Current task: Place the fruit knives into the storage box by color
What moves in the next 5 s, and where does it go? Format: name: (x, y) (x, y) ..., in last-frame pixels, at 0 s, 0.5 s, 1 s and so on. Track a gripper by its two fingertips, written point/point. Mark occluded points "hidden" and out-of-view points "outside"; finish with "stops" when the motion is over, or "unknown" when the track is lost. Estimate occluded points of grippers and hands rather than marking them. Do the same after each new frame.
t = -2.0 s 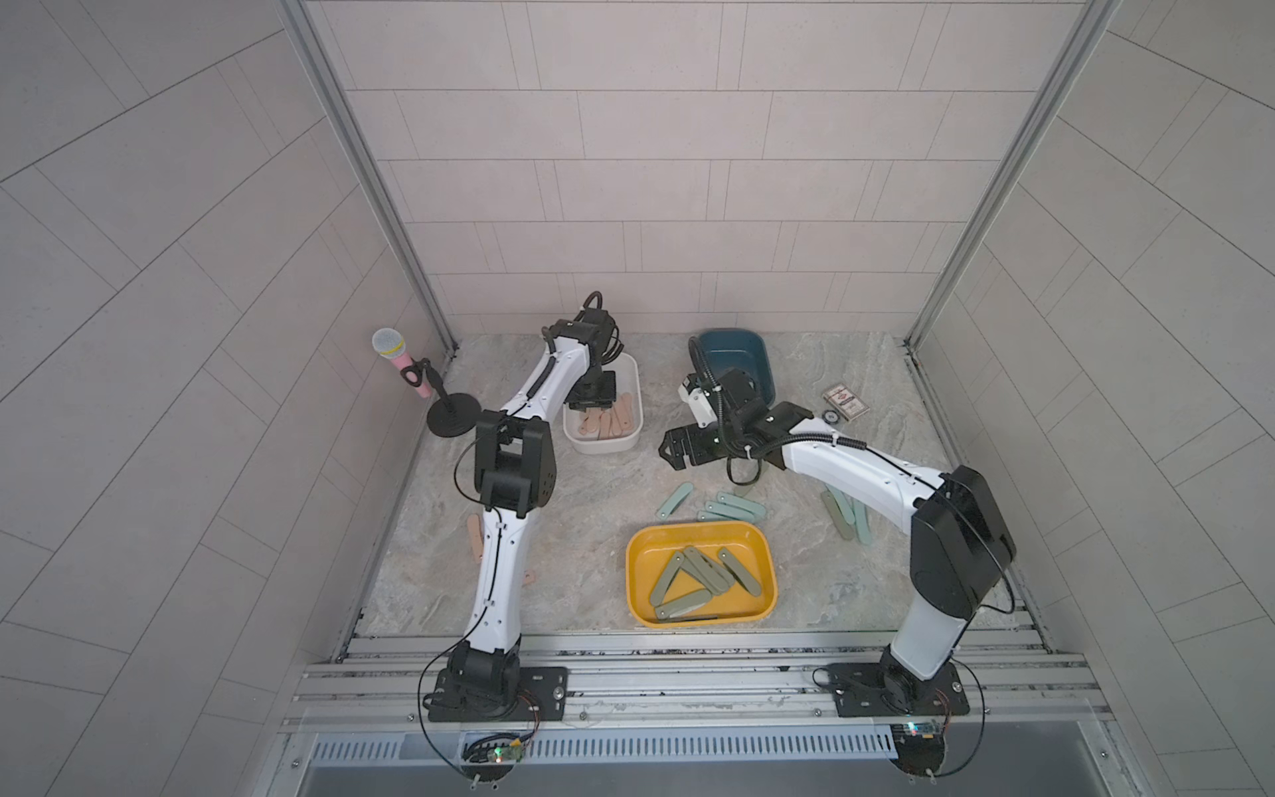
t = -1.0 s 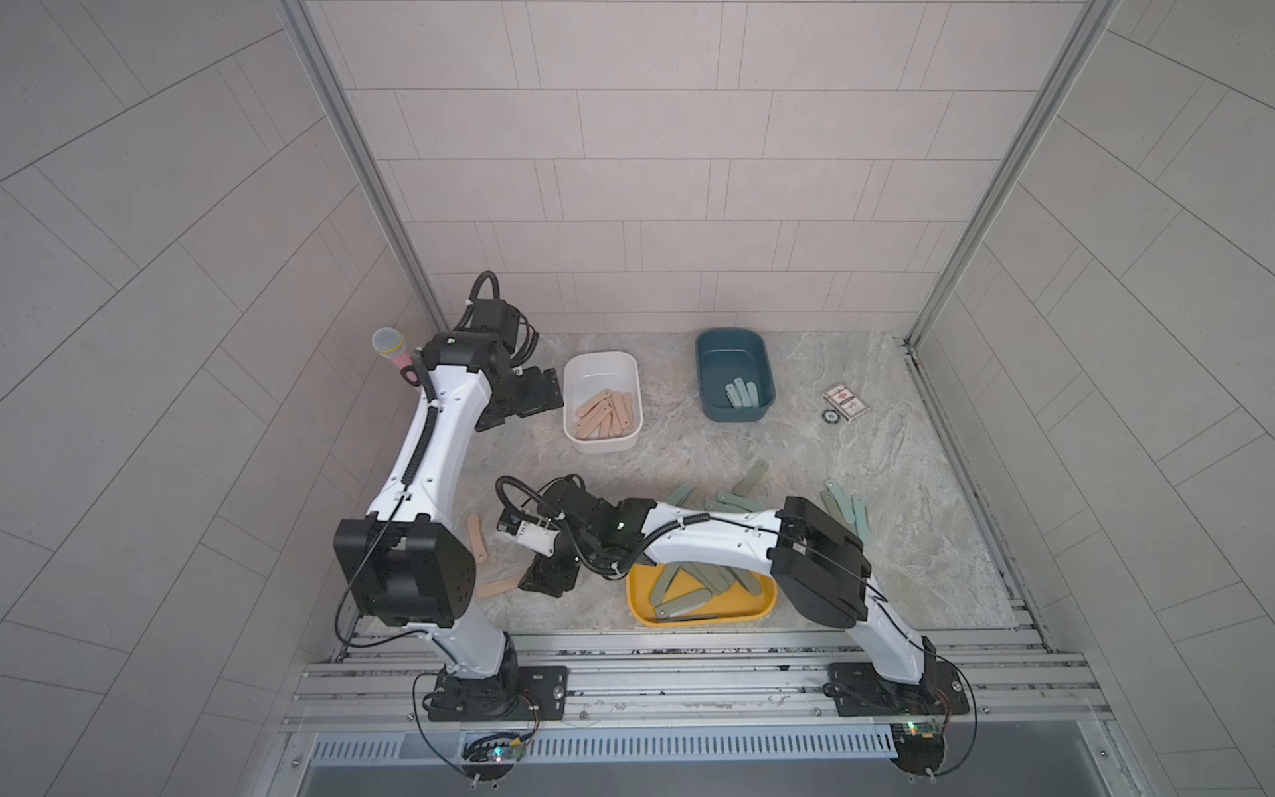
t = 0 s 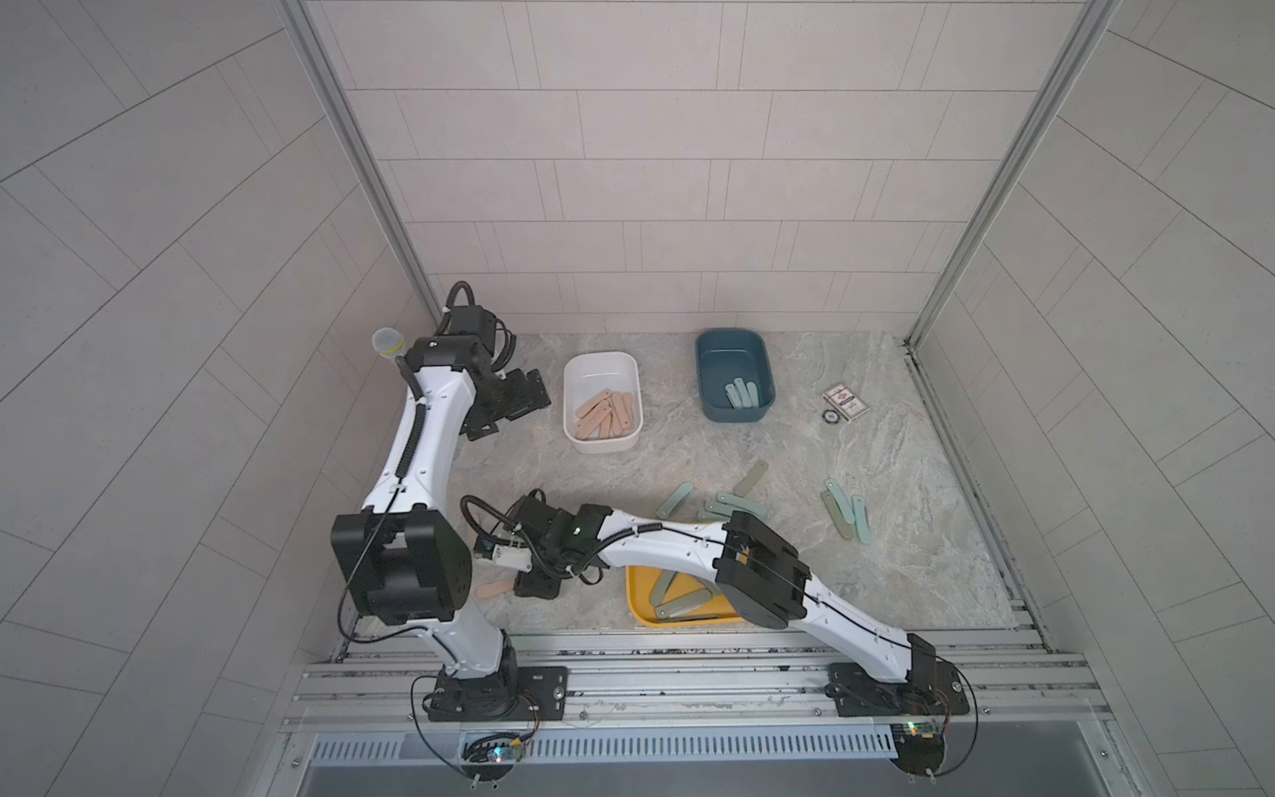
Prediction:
pink fruit knife: (512, 584) (551, 556) (582, 534) hidden hidden hidden (594, 414) stops
left gripper: (548, 402)/(536, 371) (549, 409)/(536, 378) (550, 416)/(535, 387) (549, 426)/(533, 397) (547, 416)/(530, 386) (550, 393)/(531, 362) (560, 395)/(544, 365) (586, 442)/(574, 410) (620, 498)/(614, 464) (630, 498)/(624, 464) (633, 498)/(627, 464)
right gripper: (516, 590)/(534, 594) (558, 563)/(570, 571) (589, 540)/(598, 550) (577, 531)/(588, 541) (579, 504)/(590, 514) (595, 454)/(605, 465) (600, 412)/(610, 426) (622, 410)/(635, 432) (747, 438)/(755, 466) (744, 465)/(772, 478) (745, 475)/(767, 483)

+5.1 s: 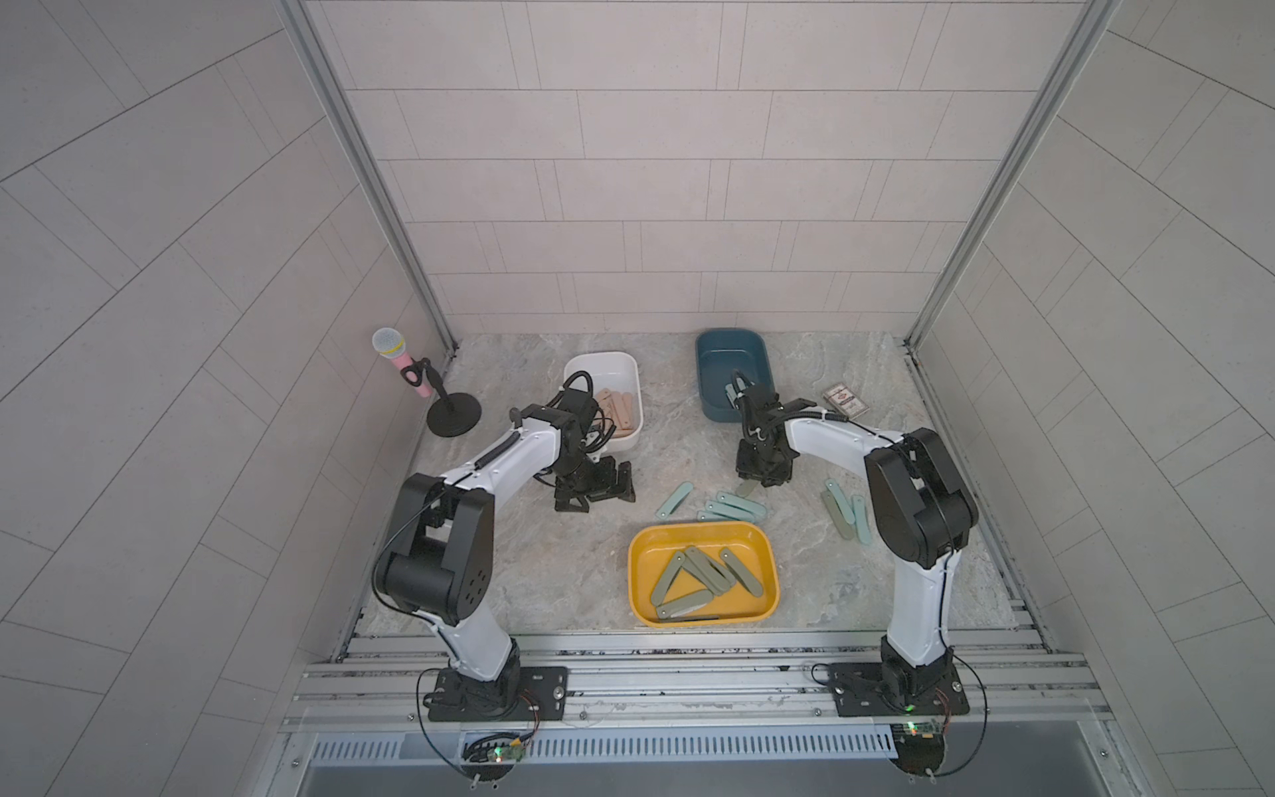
olive green fruit knife: (753, 478) (753, 478) hidden hidden (698, 601) stops
mint fruit knife: (675, 500) (675, 500) (675, 500) (675, 500) (675, 500) (675, 500) (675, 500) (675, 499) (673, 508) (663, 558) (658, 597)
left gripper: (634, 498)/(628, 464) (634, 498)/(628, 464) (632, 502)/(626, 466) (632, 514)/(630, 478) (636, 521)/(641, 490) (658, 505)/(677, 499) (669, 495)/(690, 499) (673, 490)/(689, 493) (674, 496)/(686, 499) (668, 546)/(680, 550) (666, 585)/(679, 592)
right gripper: (745, 476)/(765, 484) (747, 472)/(763, 478) (745, 458)/(759, 464) (721, 528)/(735, 537) (707, 572)/(721, 585) (736, 512)/(751, 533) (747, 488)/(763, 512) (747, 488)/(763, 512) (749, 492)/(765, 515) (760, 508)/(775, 532) (765, 528)/(780, 551)

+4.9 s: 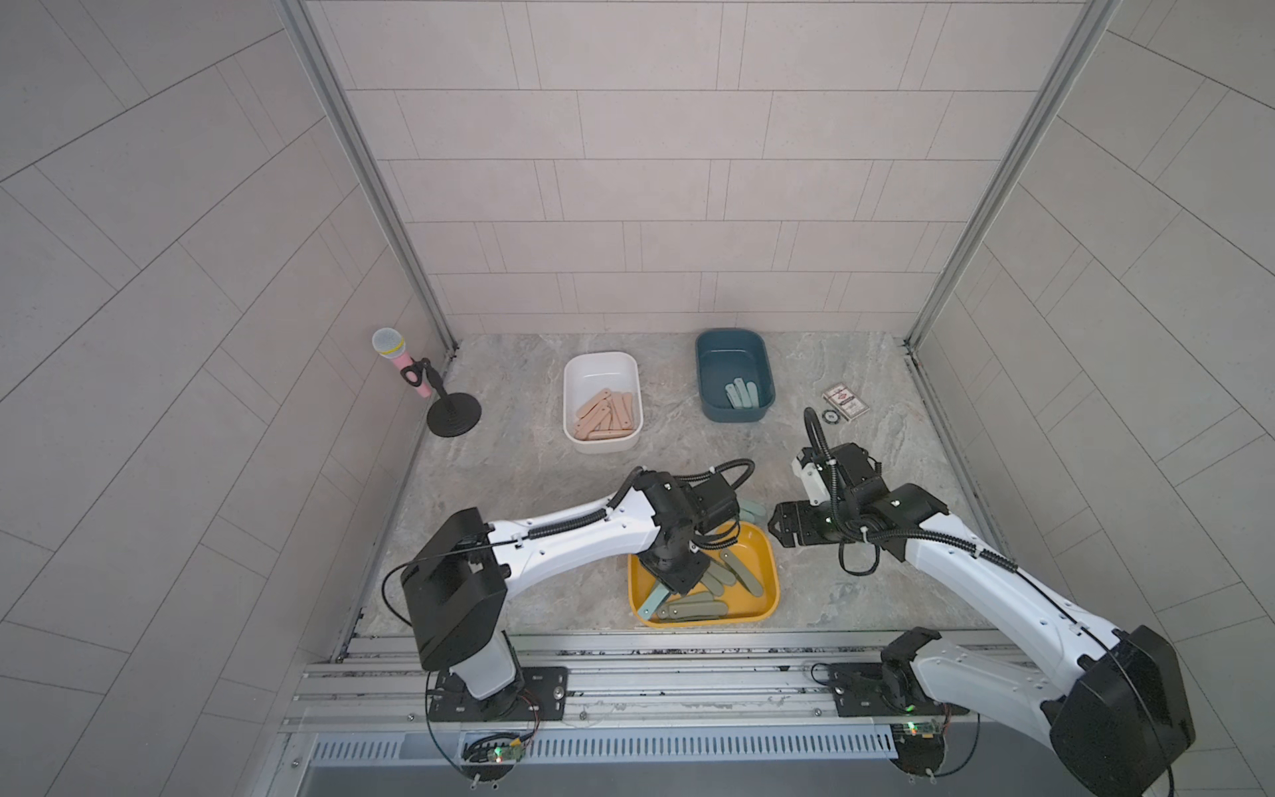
olive green fruit knife: (693, 610) (693, 610) (671, 612) (639, 614) stops
mint fruit knife: (655, 598) (670, 592) (655, 591) (622, 593) (610, 594) (610, 594) (610, 593) (611, 592) (605, 592) (602, 588) (602, 576)
yellow storage box: (701, 574) (701, 574) (677, 575) (642, 576) stops
olive green fruit knife: hidden (661, 578) (639, 579) (604, 581) (592, 582) (592, 582) (592, 582) (593, 582) hidden (592, 582) (592, 582)
olive green fruit knife: (683, 604) (683, 604) (663, 603) (632, 602) (620, 602) (620, 602) (621, 602) (623, 602) (624, 602) hidden hidden
olive green fruit knife: (699, 574) (699, 574) (678, 575) (644, 575) (632, 574) (632, 574) hidden hidden hidden hidden hidden
olive green fruit knife: (707, 566) hidden (673, 568) (652, 565) (637, 564) (637, 564) hidden hidden hidden hidden hidden
olive green fruit knife: (741, 572) (741, 572) (717, 571) (683, 567) stops
left gripper: (663, 586)/(675, 592) (676, 580)/(695, 593) (655, 550)/(669, 535) (627, 537)/(631, 501) (613, 537)/(611, 502) (602, 532)/(594, 499) (577, 523)/(582, 488) (543, 512)/(572, 472) stops
right gripper: (769, 522)/(783, 546) (750, 553)/(766, 573) (718, 574)/(733, 589) (692, 563)/(708, 577) (694, 543)/(712, 561) (708, 528)/(727, 550) (683, 545)/(705, 561) (632, 582)/(659, 585) (622, 601)/(646, 601) (622, 594)/(640, 596) (624, 584)/(641, 590)

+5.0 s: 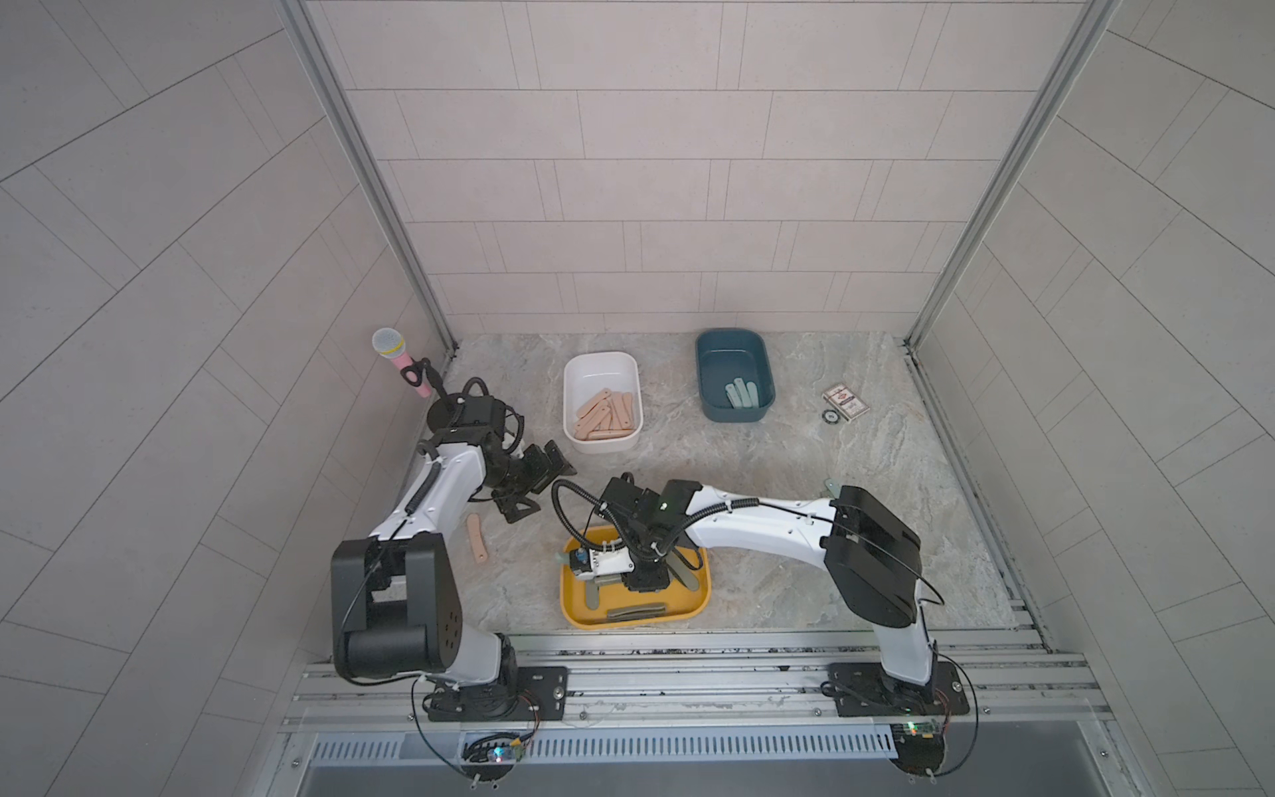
mint fruit knife: (602, 576) (598, 570) (596, 572) (596, 569) (596, 566) hidden hidden hidden (719, 395) stops
left gripper: (536, 510)/(572, 470) (534, 510)/(564, 468) (533, 511)/(564, 468) (531, 512)/(564, 468) (532, 509)/(564, 465) (539, 500)/(565, 458) (573, 472)/(582, 436) (614, 440)/(602, 410) (610, 452)/(600, 420) (609, 467)/(600, 434) (608, 483)/(600, 449)
right gripper: (624, 584)/(641, 590) (618, 580)/(637, 582) (602, 578)/(622, 580) (598, 577)/(615, 581) (597, 558)/(612, 564) (596, 515)/(612, 519) (654, 447)/(668, 452) (727, 373)/(739, 379) (740, 386)/(754, 394) (742, 426)/(756, 438) (742, 472)/(756, 489)

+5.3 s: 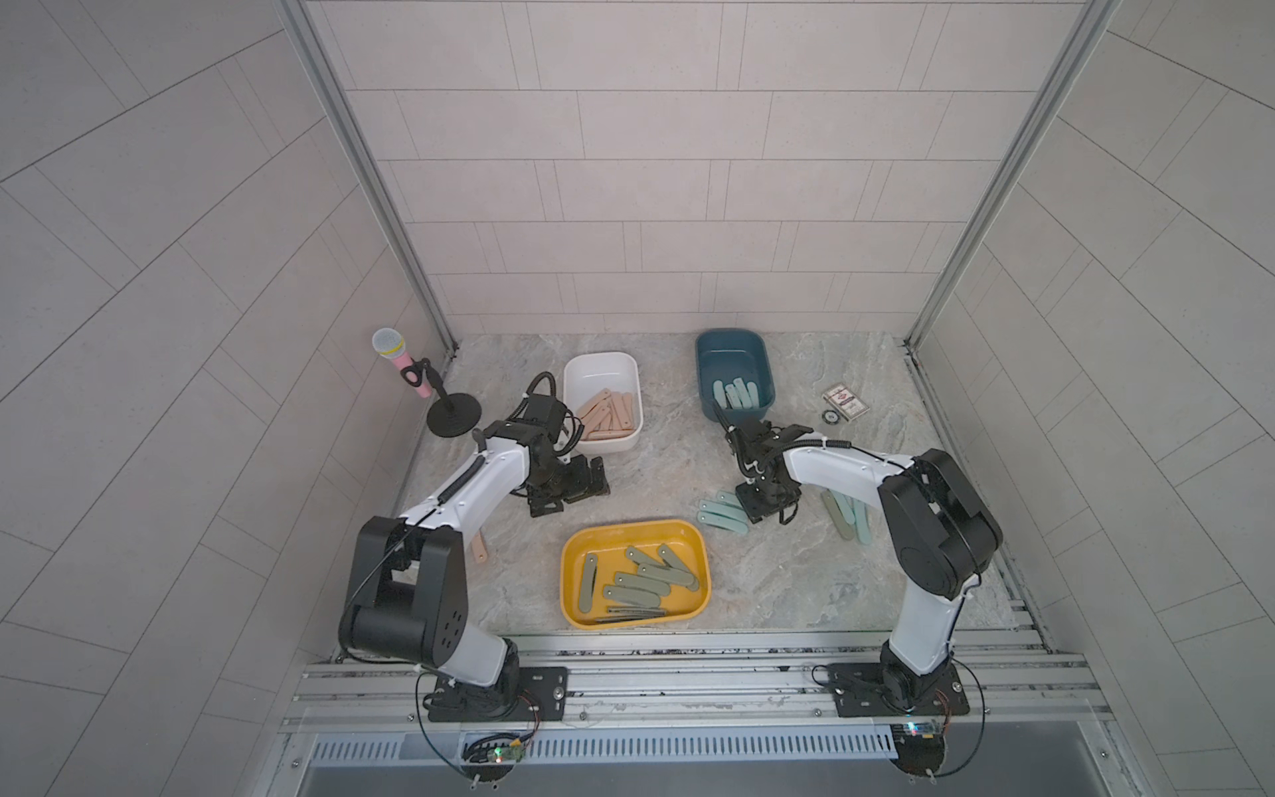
mint fruit knife: (741, 504) hidden hidden hidden hidden hidden hidden (735, 393) stops
left gripper: (608, 492)/(600, 458) (610, 486)/(602, 452) (613, 481)/(605, 447) (615, 479)/(606, 445) (617, 479)/(607, 446) (620, 480)/(608, 446) (618, 495)/(607, 460) (618, 506)/(606, 470) (618, 506)/(606, 468) (620, 498)/(608, 462) (632, 468)/(618, 432)
right gripper: (741, 500)/(755, 520) (737, 483)/(750, 498) (733, 465)/(745, 477) (731, 457)/(744, 469) (730, 456)/(744, 469) (729, 454)/(745, 470) (718, 479)/(733, 495) (709, 497)/(723, 513) (709, 494)/(721, 506) (727, 486)/(739, 496) (735, 387)/(747, 395)

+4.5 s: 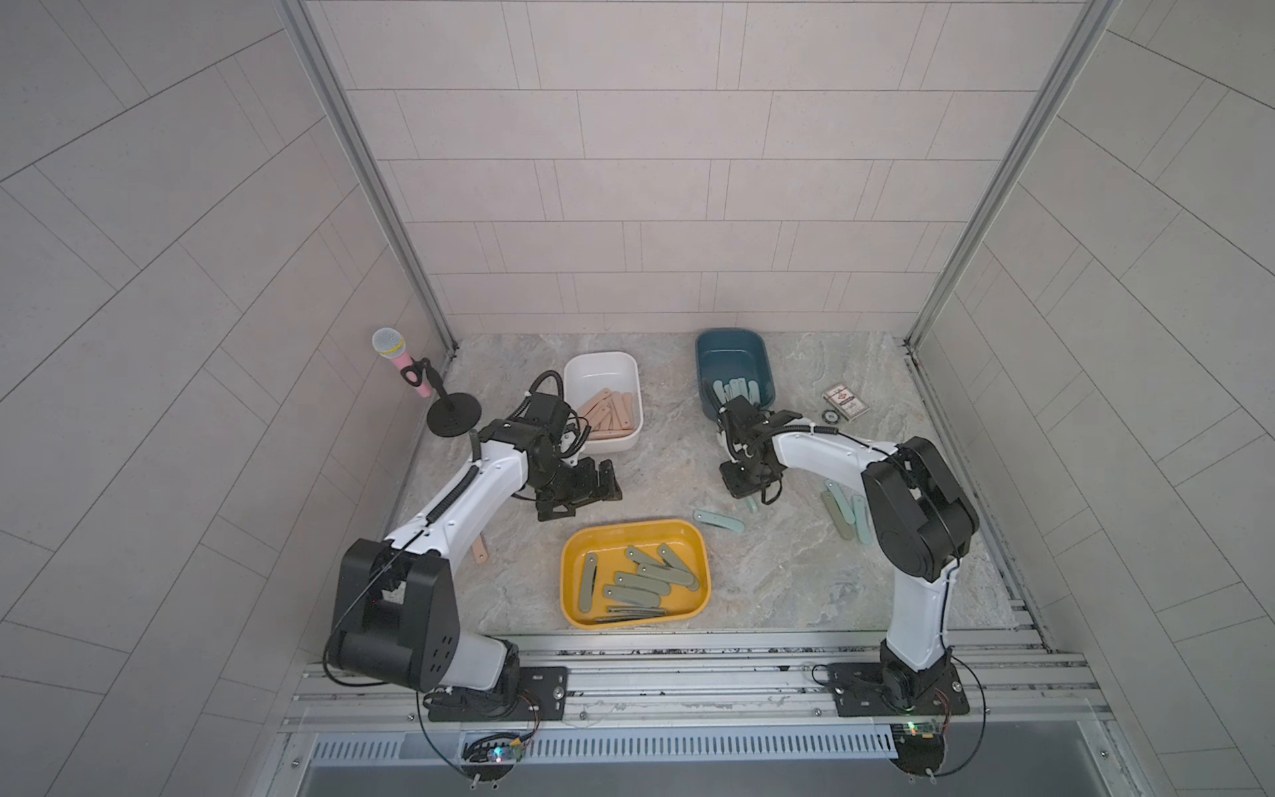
mint fruit knife: (719, 520) (719, 520) (719, 520) (719, 520) hidden (733, 512) hidden hidden hidden hidden (725, 395)
left gripper: (620, 498)/(608, 462) (632, 468)/(618, 432) (627, 467)/(615, 431) (616, 497)/(605, 460) (612, 516)/(601, 478) (614, 513)/(603, 475) (606, 515)/(596, 478) (594, 521)/(583, 485) (582, 526)/(570, 492) (598, 542)/(586, 507) (614, 558)/(602, 522)
right gripper: (727, 486)/(739, 496) (735, 387)/(747, 395) (735, 395)/(748, 404) (723, 471)/(739, 489) (710, 521)/(726, 537) (712, 514)/(725, 524) (720, 481)/(732, 491) (727, 436)/(741, 446) (735, 391)/(749, 400) (718, 472)/(732, 486) (701, 554)/(715, 572)

